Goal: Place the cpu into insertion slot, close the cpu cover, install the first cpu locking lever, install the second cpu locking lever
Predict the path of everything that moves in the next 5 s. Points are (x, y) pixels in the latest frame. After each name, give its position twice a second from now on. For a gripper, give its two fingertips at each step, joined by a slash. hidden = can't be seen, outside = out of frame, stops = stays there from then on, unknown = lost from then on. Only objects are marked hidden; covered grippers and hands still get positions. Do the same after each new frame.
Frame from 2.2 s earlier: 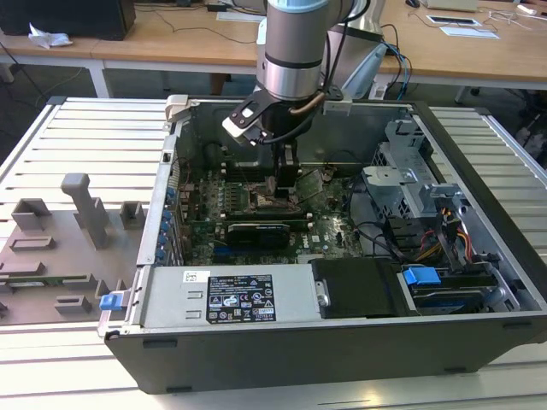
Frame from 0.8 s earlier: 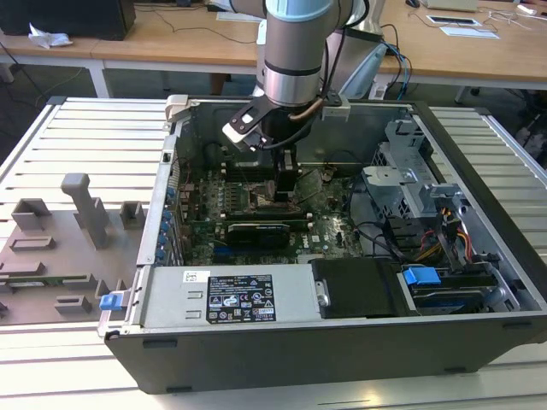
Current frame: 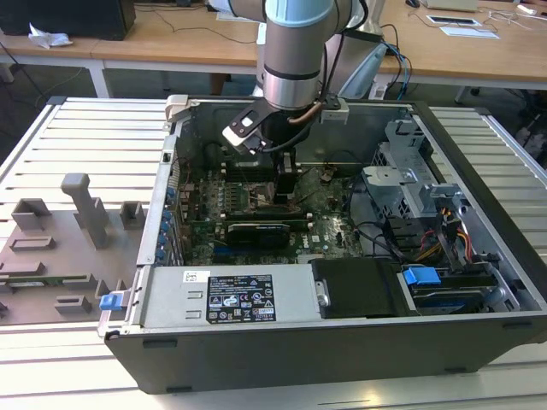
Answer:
gripper: (280, 203)/(278, 186) (277, 201)/(275, 184) (274, 202)/(272, 185) (272, 204)/(270, 187) (271, 205)/(269, 189) (271, 207)/(270, 190) (271, 207)/(270, 191) (272, 208)/(270, 189) (273, 204)/(270, 184) (273, 199)/(271, 180) (273, 193)/(272, 184)

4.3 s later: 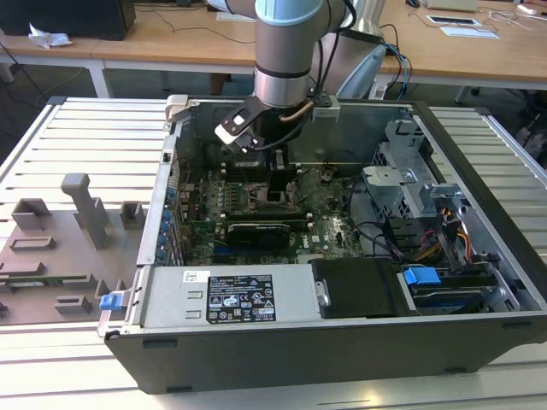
gripper: (273, 200)/(271, 180) (273, 195)/(271, 182) (272, 188)/(272, 187) (272, 184)/(272, 184) (273, 182)/(273, 182) (273, 180)/(273, 180) (273, 177)/(273, 177) (273, 175)/(273, 174) (274, 172)/(274, 172) (274, 169)/(274, 169) (274, 166)/(274, 166)

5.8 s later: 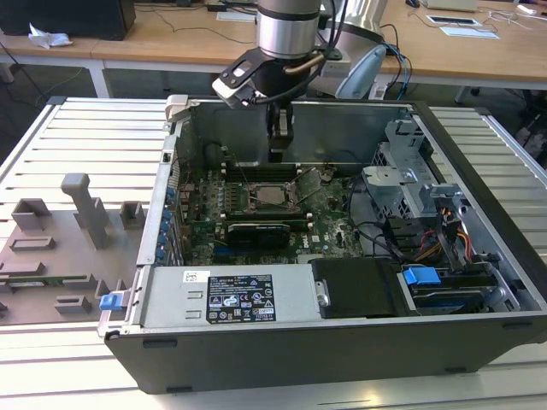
gripper: (274, 163)/(274, 162) (275, 160)/(275, 160) (275, 158)/(275, 158) (275, 158)/(275, 158) (275, 158)/(275, 158) (278, 158)/(278, 158) (287, 158)/(287, 158) (294, 158)/(294, 158) (305, 158)/(305, 158) (312, 158)/(312, 158) (317, 158)/(317, 158)

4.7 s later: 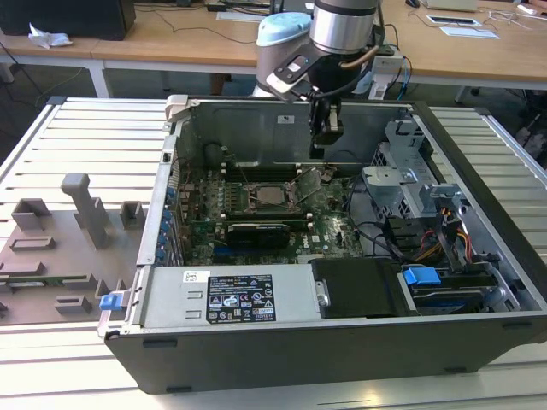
gripper: (314, 158)/(314, 158) (320, 158)/(320, 158) (325, 158)/(325, 158) (331, 158)/(331, 158) (337, 158)/(337, 158) (336, 161)/(336, 161) (335, 167)/(335, 166) (333, 173)/(333, 172) (332, 176)/(332, 176) (327, 180)/(326, 180) (316, 180)/(316, 179)

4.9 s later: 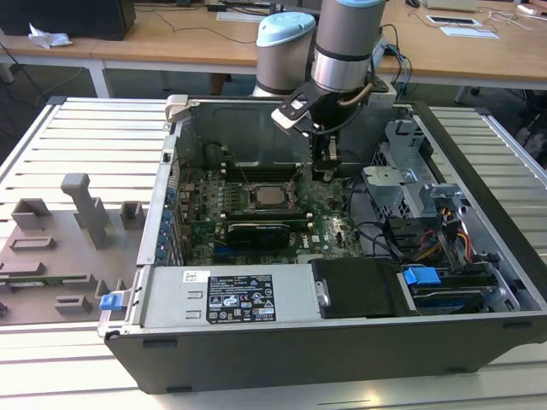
metal CPU socket cover: (301, 183) (296, 182) (289, 184) (280, 189) (272, 195) stops
gripper: (318, 180)/(318, 179) (309, 179)/(308, 179) (303, 180)/(303, 179) (300, 180)/(300, 180) (298, 180)/(298, 180) (287, 183)/(287, 182) (272, 187)/(272, 187) (258, 192)/(258, 192) (254, 194)/(254, 193) stops

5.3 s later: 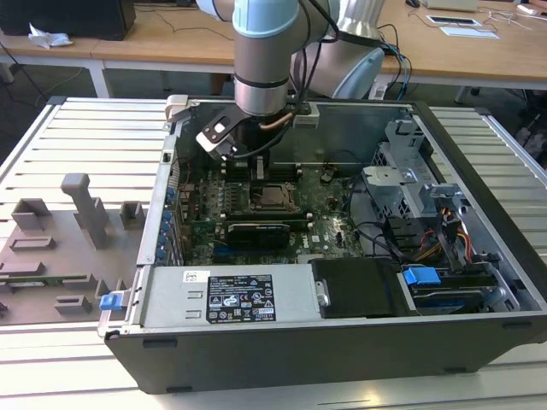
gripper: (257, 195)/(257, 195) (269, 195)/(269, 195) (274, 192)/(274, 192) (275, 178)/(275, 178) (276, 169)/(276, 169) (277, 163)/(277, 163) stops

